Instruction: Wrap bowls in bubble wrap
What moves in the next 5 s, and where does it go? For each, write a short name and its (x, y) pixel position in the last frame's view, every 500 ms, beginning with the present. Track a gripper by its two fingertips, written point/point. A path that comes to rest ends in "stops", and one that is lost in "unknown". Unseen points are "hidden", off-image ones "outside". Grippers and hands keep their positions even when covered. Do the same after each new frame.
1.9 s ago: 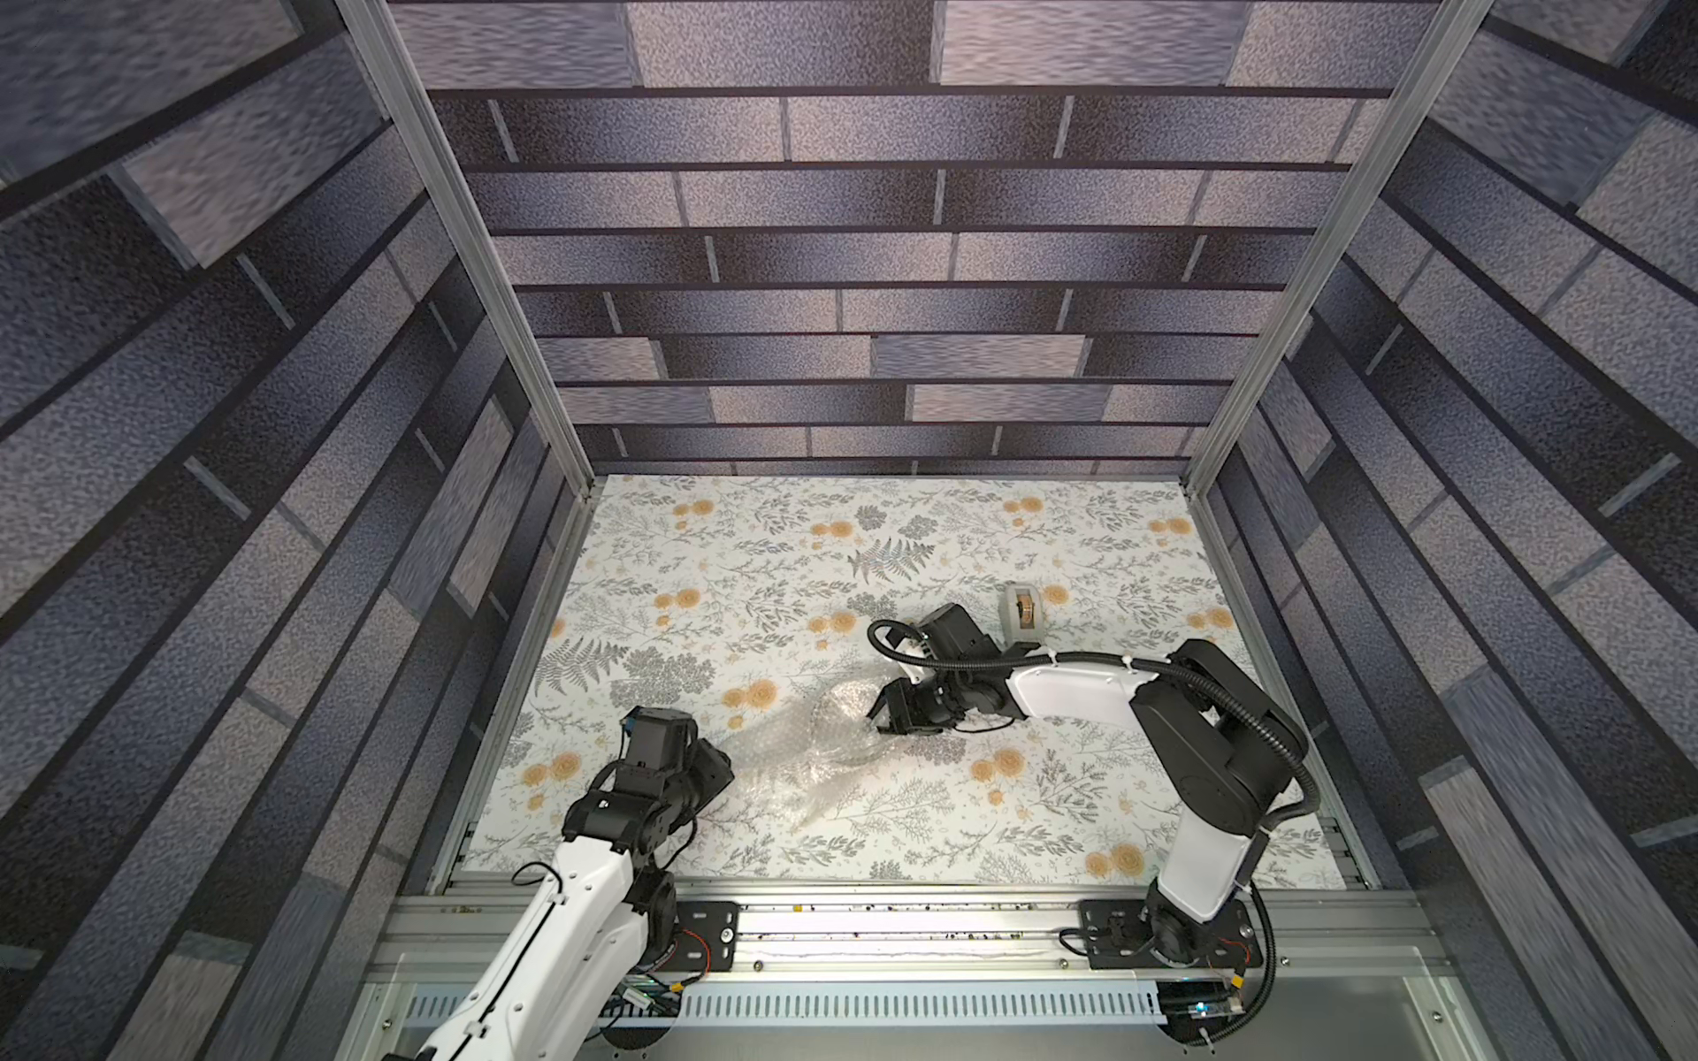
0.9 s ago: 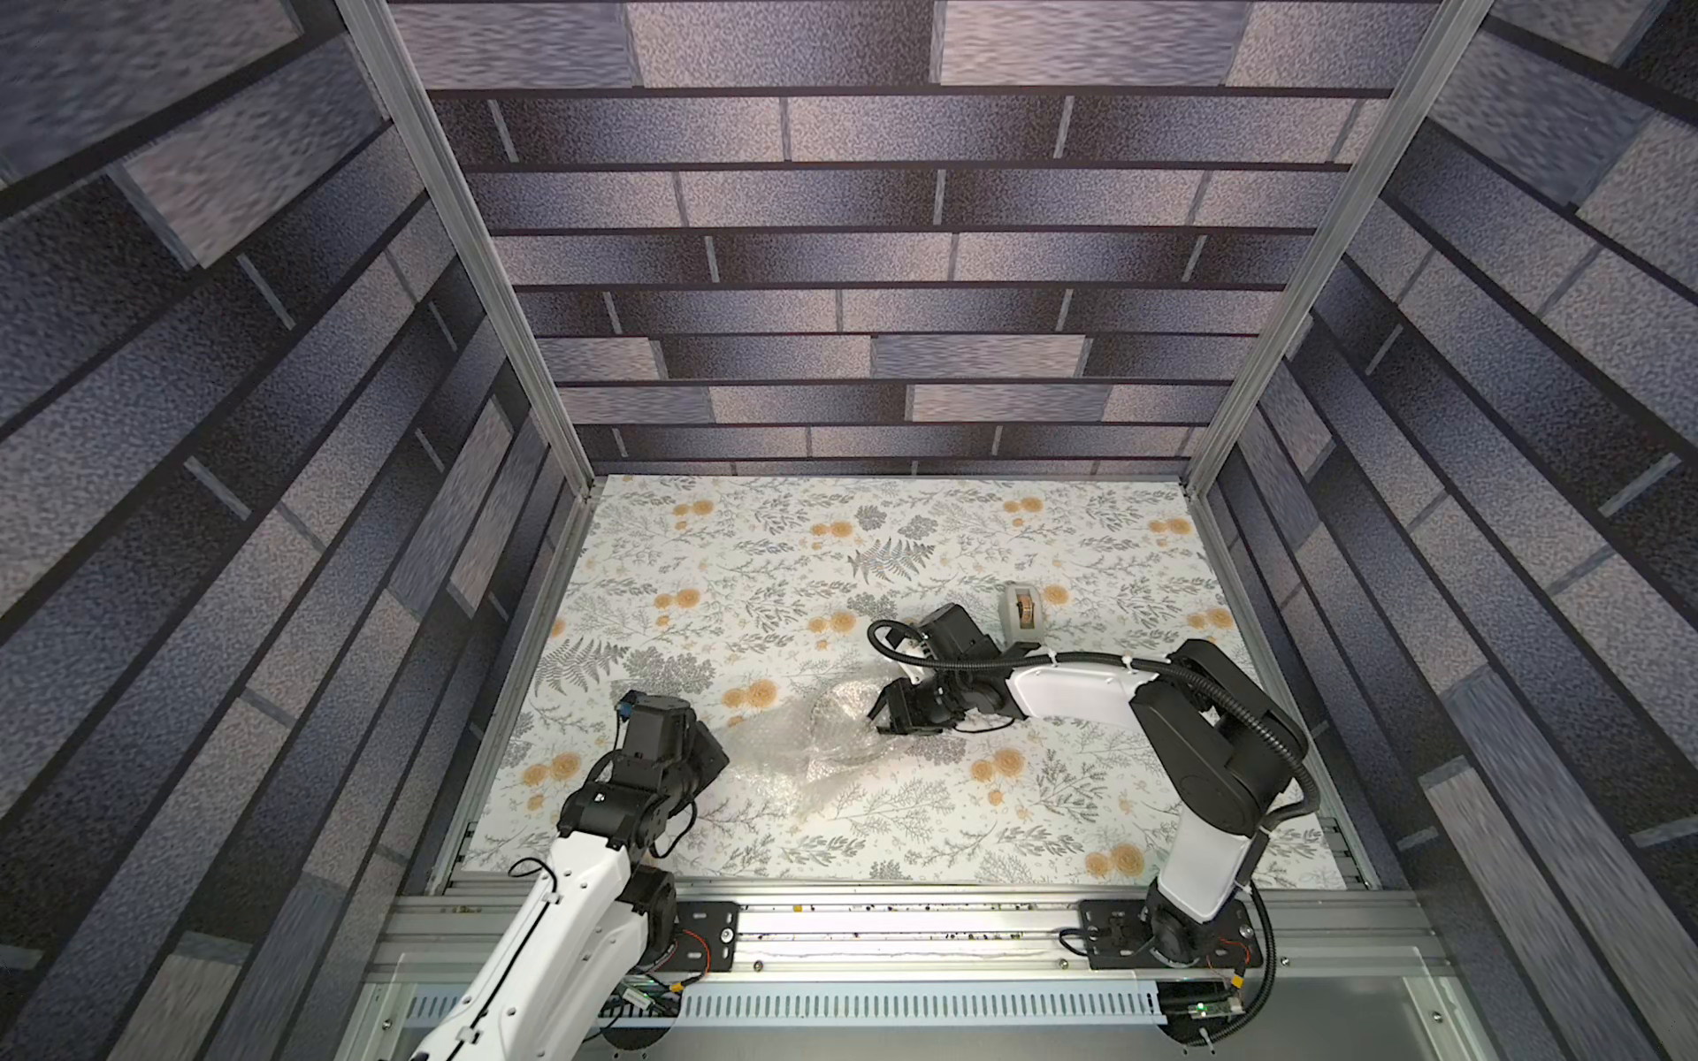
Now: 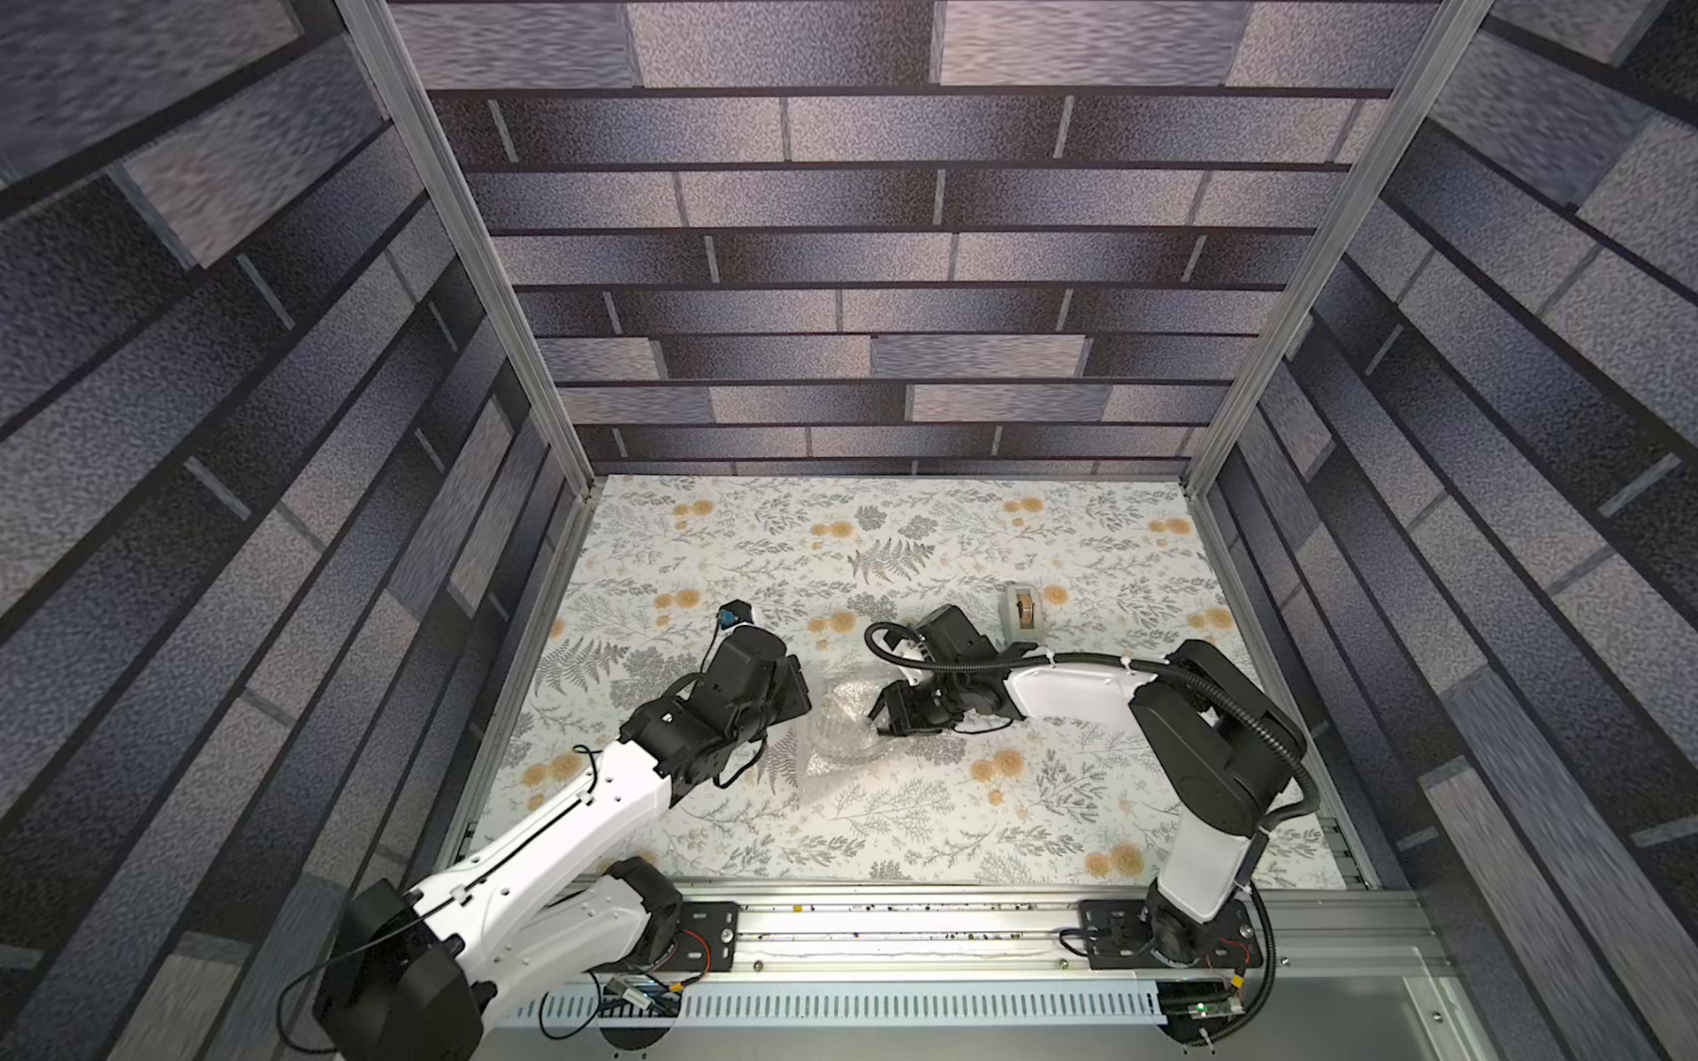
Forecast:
robot's left gripper: (798, 678)/(798, 678) (856, 684)/(858, 684) (871, 714)/(872, 714) (865, 731)/(866, 731) (866, 729)/(867, 729) (866, 729)/(867, 729) (865, 732)/(866, 732) (860, 727)/(870, 725) (817, 712)/(853, 704) (765, 760)/(813, 744) (788, 744)/(833, 728)
robot's right gripper: (864, 731)/(882, 730) (866, 733)/(884, 731) (866, 733)/(884, 732) (864, 728)/(898, 726) (872, 703)/(909, 707) (859, 705)/(895, 710) (855, 716)/(882, 716) stops

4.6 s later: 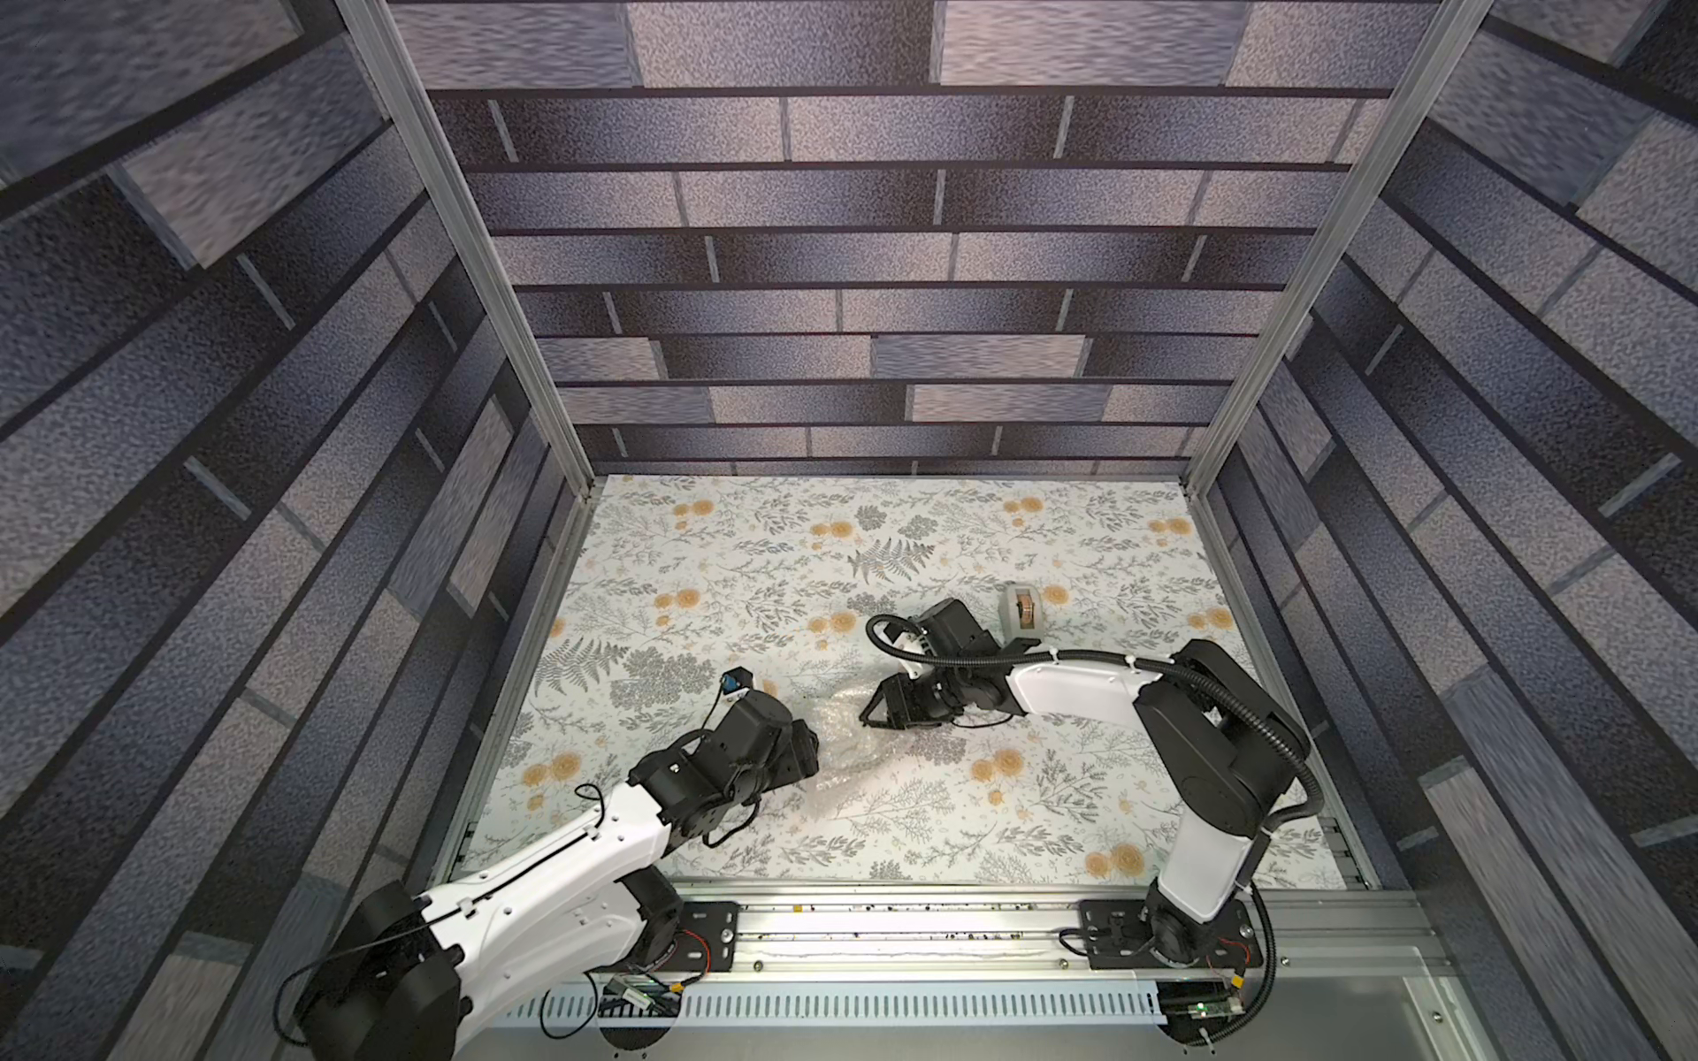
robot's left gripper: (768, 758)/(815, 742) (792, 742)/(836, 727) (798, 735)/(839, 722) (809, 739)/(850, 728) stops
robot's right gripper: (861, 723)/(881, 722) (860, 725)/(888, 724) (866, 695)/(902, 697) (893, 681)/(931, 681) (996, 612)/(1026, 614) (1055, 601)/(1065, 604) (1033, 612)/(1044, 616) (1029, 621)/(1040, 625) (1028, 623)/(1038, 628) stops

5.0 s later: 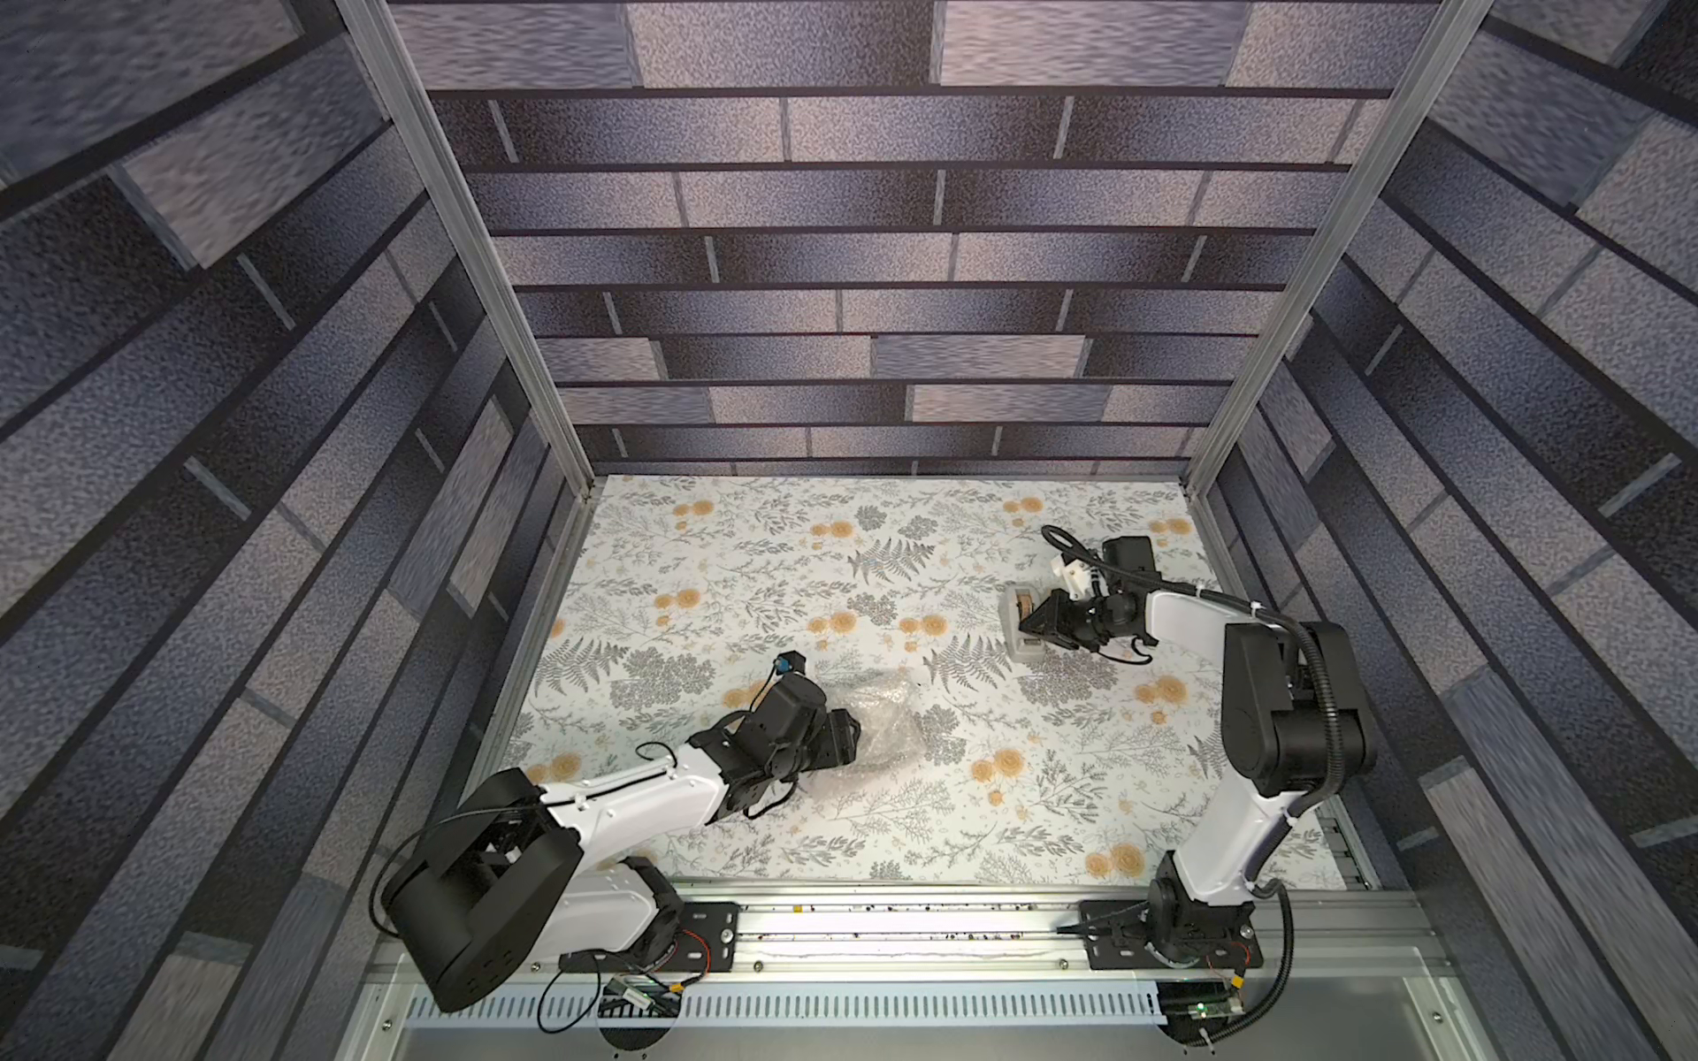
grey tape dispenser: (1022, 615) (1024, 621) (1027, 639) (1029, 642) (1029, 642) (1029, 648) (1029, 655) (1029, 663) (1029, 666) (1029, 666) hidden
robot's right gripper: (1020, 628)/(1026, 630) (1028, 636)/(1028, 636) (1032, 620)/(1032, 620) (1038, 570)/(1038, 570) (1046, 676)/(1046, 676) (1054, 728)/(1055, 728) (1073, 726)/(1074, 727) (1080, 720)/(1080, 720) (1115, 708)/(1116, 708) (1065, 680)/(1066, 680) (1015, 708)/(1017, 708)

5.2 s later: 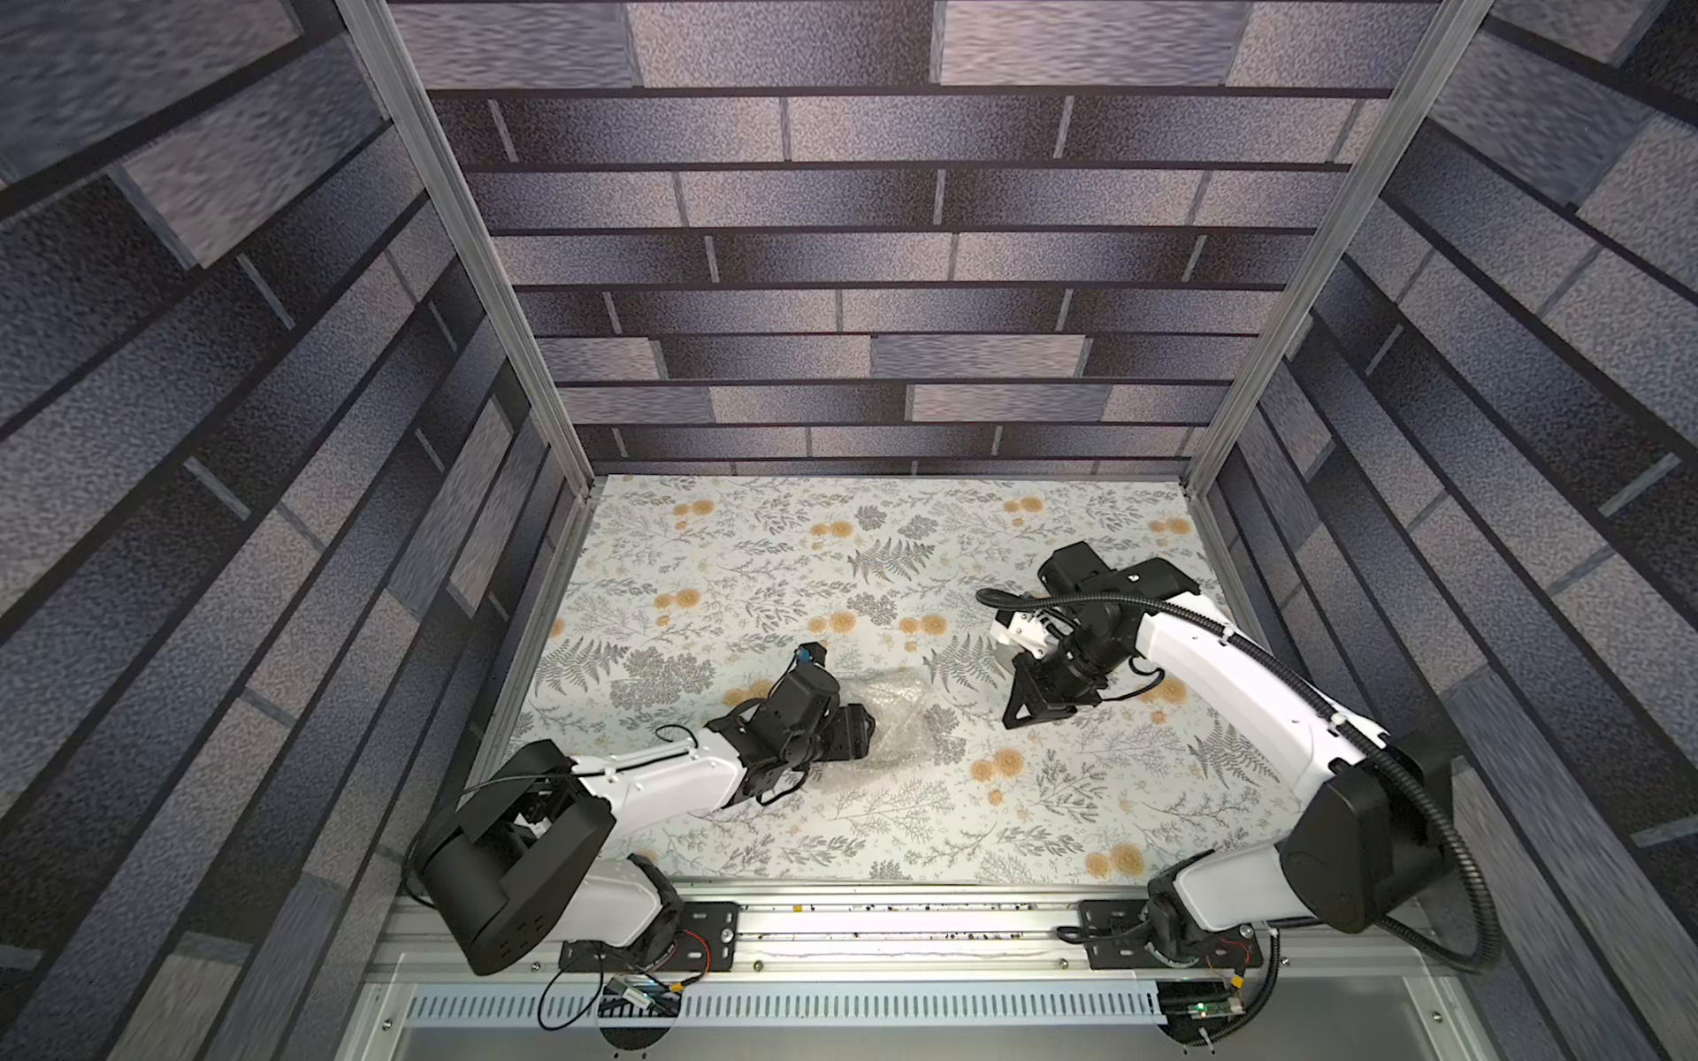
robot's right gripper: (1007, 725)/(1008, 725) (995, 774)/(996, 774) (979, 759)/(981, 758) (984, 754)/(986, 753) (969, 755)/(971, 754) (949, 746)/(954, 743) (935, 735)/(942, 731) (921, 730)/(930, 726) (902, 722)/(916, 717) (888, 718)/(913, 712) (877, 713)/(908, 708)

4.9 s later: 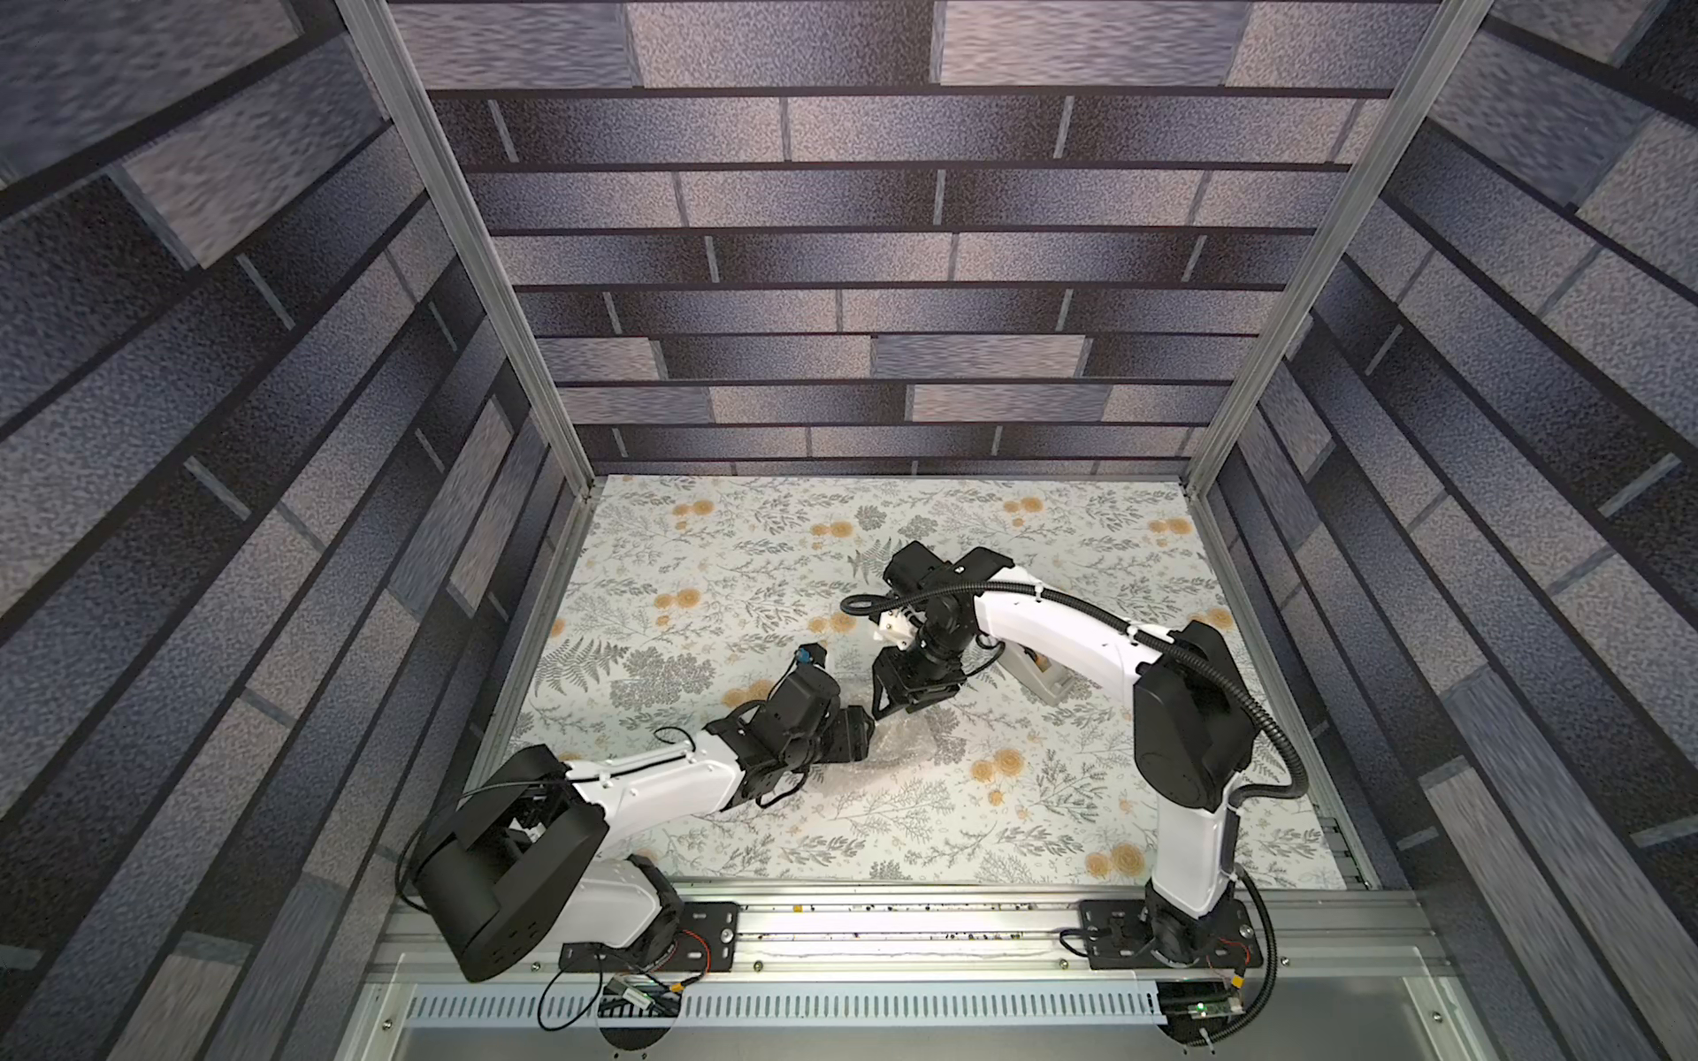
robot's right gripper: (878, 713)/(909, 708) (876, 711)/(907, 706) (872, 709)/(902, 705) (870, 716)/(900, 713) (874, 711)/(879, 711) (882, 716)/(882, 716) (883, 676)/(883, 676) (893, 698)/(893, 698) (883, 717)/(883, 717) (892, 723)/(892, 723) (897, 674)/(897, 674)

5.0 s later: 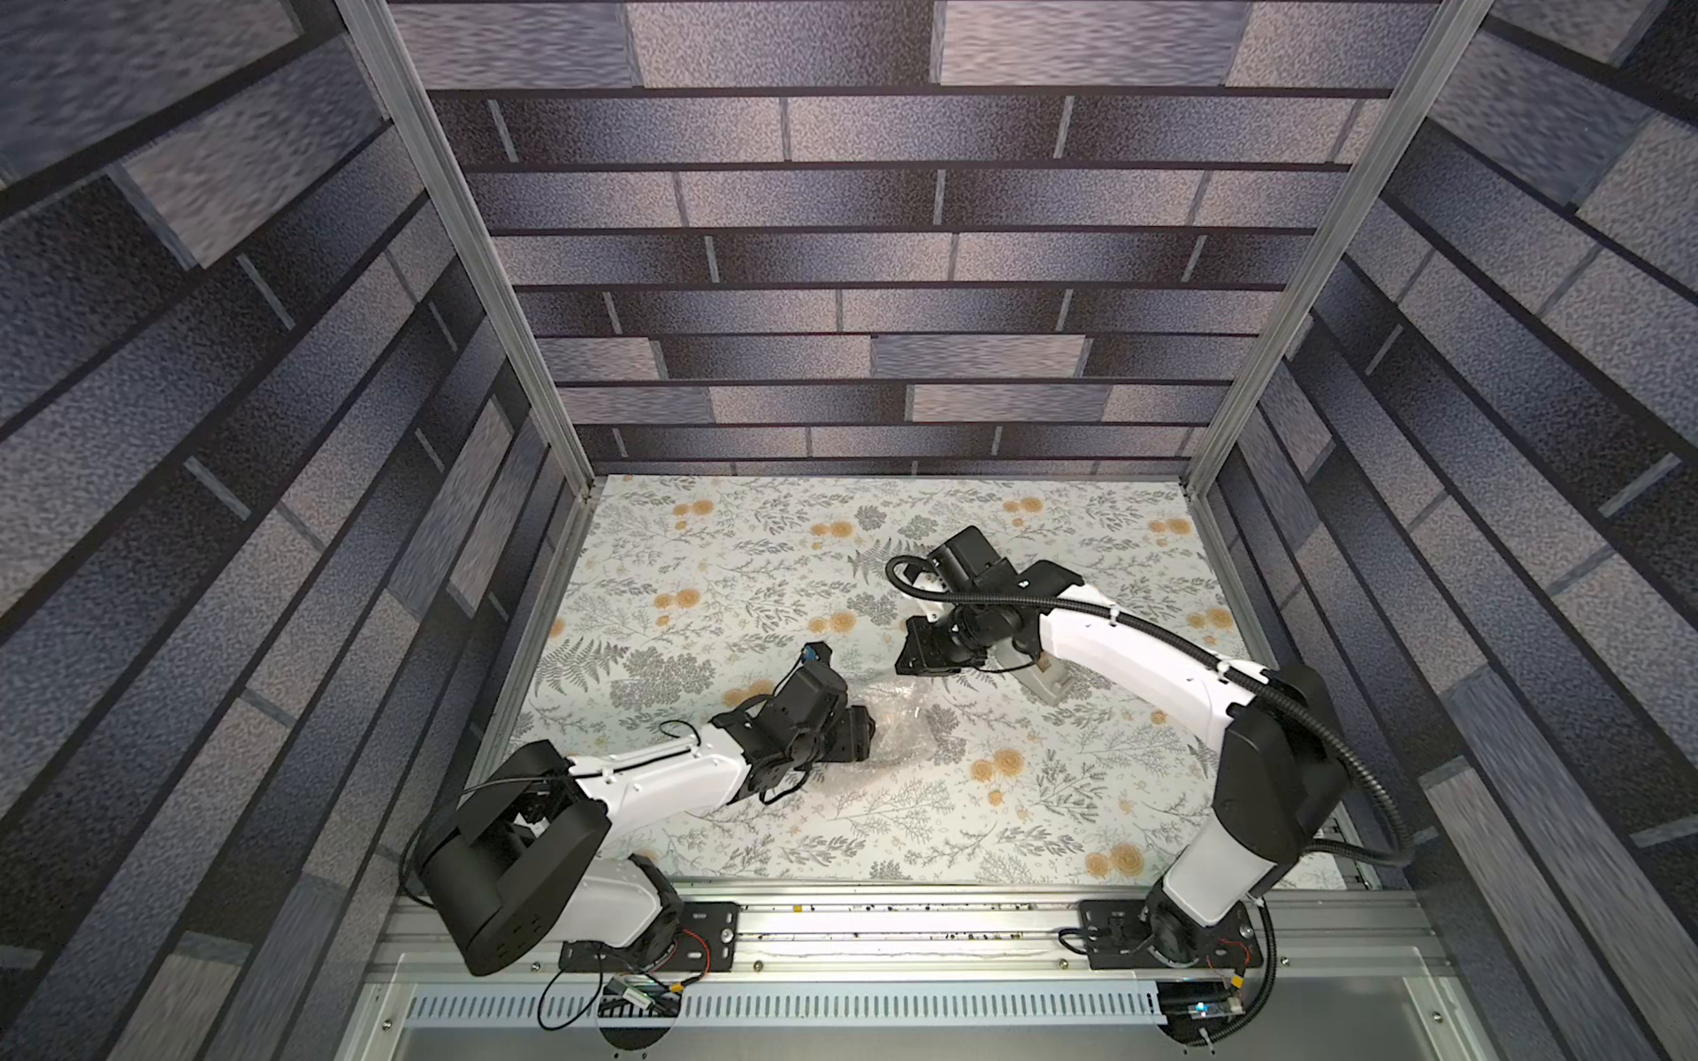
robot's left gripper: (830, 729)/(874, 729) (831, 728)/(874, 728) (831, 728)/(874, 728) (832, 728)/(875, 728) (832, 727)/(875, 727) (830, 729)/(874, 729) (830, 729)/(874, 729) (829, 729)/(873, 730) (828, 725)/(877, 726) (780, 659)/(842, 659) (626, 669)/(695, 651)
robot's right gripper: (899, 668)/(902, 668) (916, 707)/(942, 702) (917, 715)/(937, 711) (911, 718)/(929, 714) (903, 717)/(915, 715) (900, 719)/(903, 718) (893, 723)/(897, 723) (886, 718)/(912, 713) (910, 663)/(943, 659) (948, 657)/(983, 654) (1073, 644)/(1122, 641)

